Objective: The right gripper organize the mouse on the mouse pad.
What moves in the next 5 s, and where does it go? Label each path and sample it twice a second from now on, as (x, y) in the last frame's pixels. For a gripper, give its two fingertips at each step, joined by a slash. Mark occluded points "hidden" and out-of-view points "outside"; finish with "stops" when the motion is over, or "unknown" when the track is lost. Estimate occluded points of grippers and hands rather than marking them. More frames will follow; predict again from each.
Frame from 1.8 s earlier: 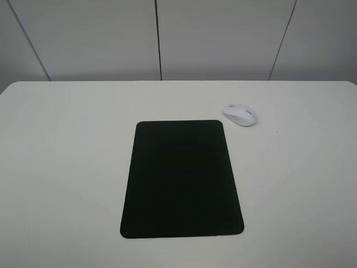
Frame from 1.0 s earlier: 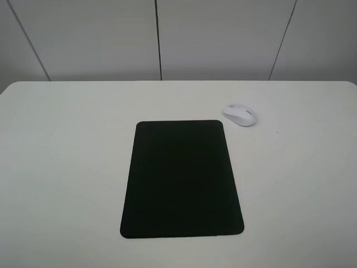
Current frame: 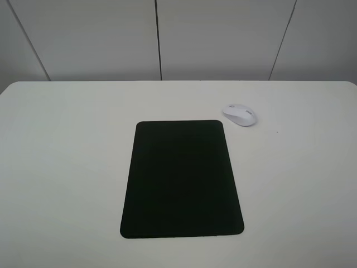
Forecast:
right gripper: outside outside outside (245, 112)/(263, 102) (242, 115)/(260, 104) (238, 121)/(255, 108) (234, 126)/(250, 111) (235, 126)/(248, 113) (236, 125)/(247, 113) (236, 125)/(247, 113) (235, 118)/(253, 108)

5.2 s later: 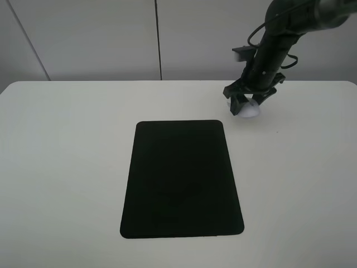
white computer mouse: (244, 106) (223, 115) (205, 138) (190, 154) (186, 161) stops
right gripper: (234, 114)/(257, 106) (210, 123)/(236, 116) (192, 145)/(218, 139) (177, 160)/(204, 156) (173, 167)/(201, 163) (171, 169)/(199, 165) (171, 169)/(199, 165) (171, 169)/(199, 165) (166, 168)/(206, 162) (170, 156)/(222, 146) (201, 128)/(259, 116)

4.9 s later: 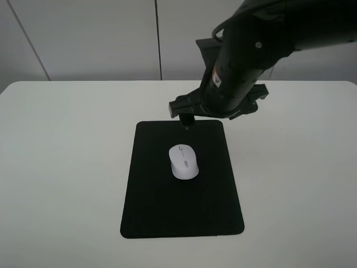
right gripper: (187, 128)/(245, 114) (274, 125)/(330, 124) (340, 130)/(356, 134) outside outside outside outside outside outside outside outside

